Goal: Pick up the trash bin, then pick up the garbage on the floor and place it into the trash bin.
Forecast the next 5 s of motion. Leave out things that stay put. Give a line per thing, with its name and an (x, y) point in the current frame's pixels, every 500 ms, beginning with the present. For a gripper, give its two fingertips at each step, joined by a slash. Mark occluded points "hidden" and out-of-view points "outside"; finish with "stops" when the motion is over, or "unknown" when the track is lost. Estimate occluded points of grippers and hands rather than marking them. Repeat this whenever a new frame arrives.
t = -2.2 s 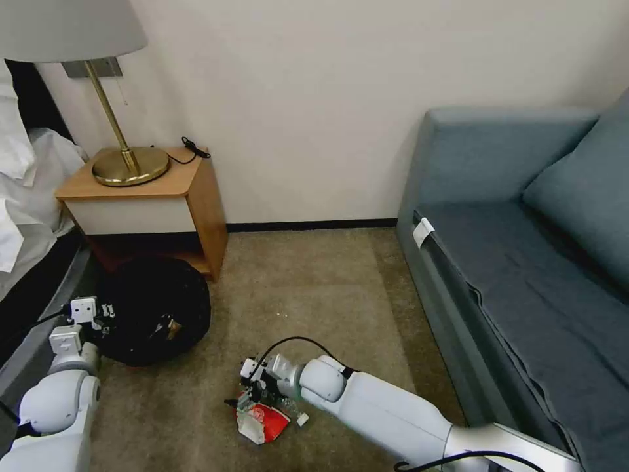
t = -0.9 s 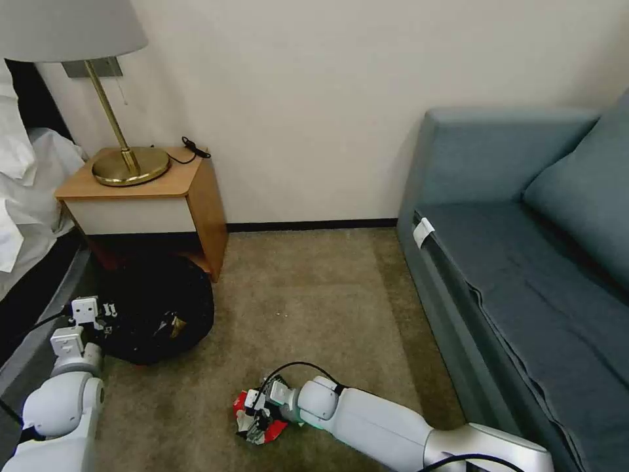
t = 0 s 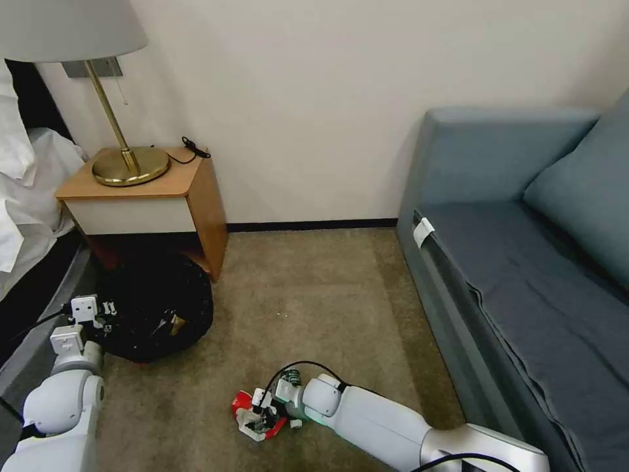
trash bin with black liner: (156, 309) (156, 309) (154, 310) (156, 309) (169, 307) (181, 309) (184, 309) (180, 315) (178, 317) (168, 317) (166, 319)
red and white wrapper: (258, 416) (255, 408) (248, 372) (225, 316) (186, 278) (190, 300) (182, 317) (188, 319) stops
clear plastic bottle with green label: (293, 397) (296, 395) (303, 390) stops
robot's left gripper: (105, 294)/(107, 293) (104, 293)/(107, 293) (102, 295)/(105, 294) (102, 294)/(104, 294) (121, 289)/(123, 289) (134, 294)/(136, 293) (138, 293)/(140, 293) (134, 298)/(136, 298) (135, 303)/(138, 303) (122, 302)/(124, 302) (121, 303)/(123, 303)
robot's right gripper: (257, 400)/(249, 426) (254, 405)/(252, 410) (245, 379)/(245, 379) (239, 296)/(239, 296) (184, 275)/(184, 275) (191, 296)/(188, 299) (199, 290)/(178, 309) (215, 284)/(186, 312) (225, 288)/(200, 318) (242, 291)/(220, 324) (296, 334)/(302, 371)

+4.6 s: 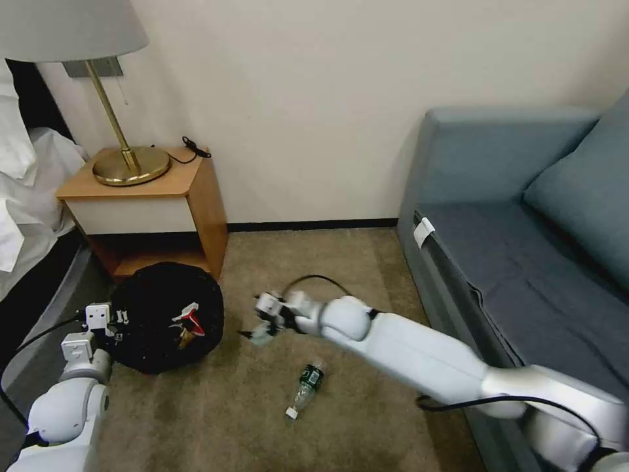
trash bin with black liner: (166, 318) (166, 319) (166, 321) (165, 322) (164, 323) (164, 323) (163, 322) (164, 317) (169, 308) (178, 299) (182, 298)
red and white wrapper: (189, 320) (189, 321) (189, 323) (188, 324) (188, 325) (187, 324) (187, 323) (188, 318) (194, 309) (202, 300) (204, 299)
clear plastic bottle with green label: (306, 389) (306, 389) (306, 389) (306, 389) (306, 389) (304, 388) (301, 378) (298, 333) (258, 257) (199, 241) (177, 284)
robot's left gripper: (120, 302)/(122, 302) (121, 304)/(123, 304) (119, 307)/(122, 307) (120, 308)/(122, 308) (117, 309)/(120, 309) (117, 309)/(120, 309) (116, 308)/(119, 307) (116, 304)/(119, 304) (121, 293)/(123, 293) (132, 281)/(134, 280) (137, 282)/(140, 282)
robot's right gripper: (253, 296)/(235, 330) (295, 336)/(304, 373) (292, 350)/(311, 383) (290, 361)/(313, 389) (294, 365)/(317, 392) (300, 371)/(316, 389) (304, 371)/(308, 377) (305, 335)/(307, 339) (269, 257)/(267, 261) (198, 245)/(193, 247) (187, 294)/(176, 302)

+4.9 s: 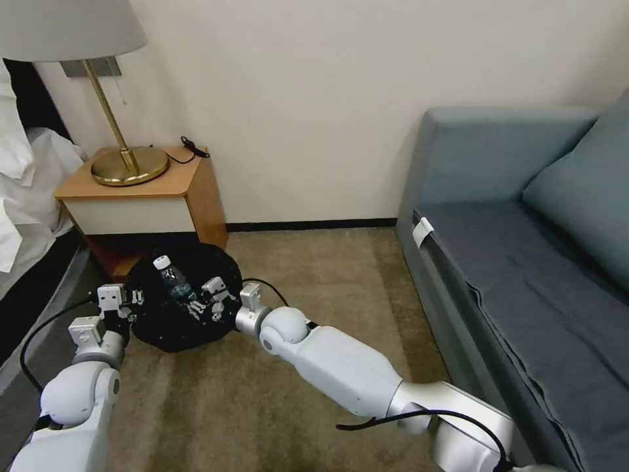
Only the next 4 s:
trash bin with black liner: (183, 297) (179, 302) (176, 307) (171, 316) (164, 340) (155, 352) stops
red and white wrapper: (204, 299) (201, 299) (198, 298) (194, 303) (188, 330) (181, 344) stops
robot's left gripper: (137, 281)/(140, 281) (136, 286)/(139, 286) (116, 296)/(118, 295) (115, 318)/(117, 317) (107, 346)/(109, 344) (94, 361)/(114, 347) (32, 373)/(88, 346) (80, 293)/(135, 288) (129, 287)/(177, 284)
robot's right gripper: (187, 294)/(179, 300) (199, 286)/(177, 306) (244, 218)/(211, 232) (307, 215)/(277, 219) (320, 224)/(290, 228) (316, 237)/(286, 242) (312, 247)/(282, 253) (325, 251)/(295, 252) (325, 266)/(296, 262)

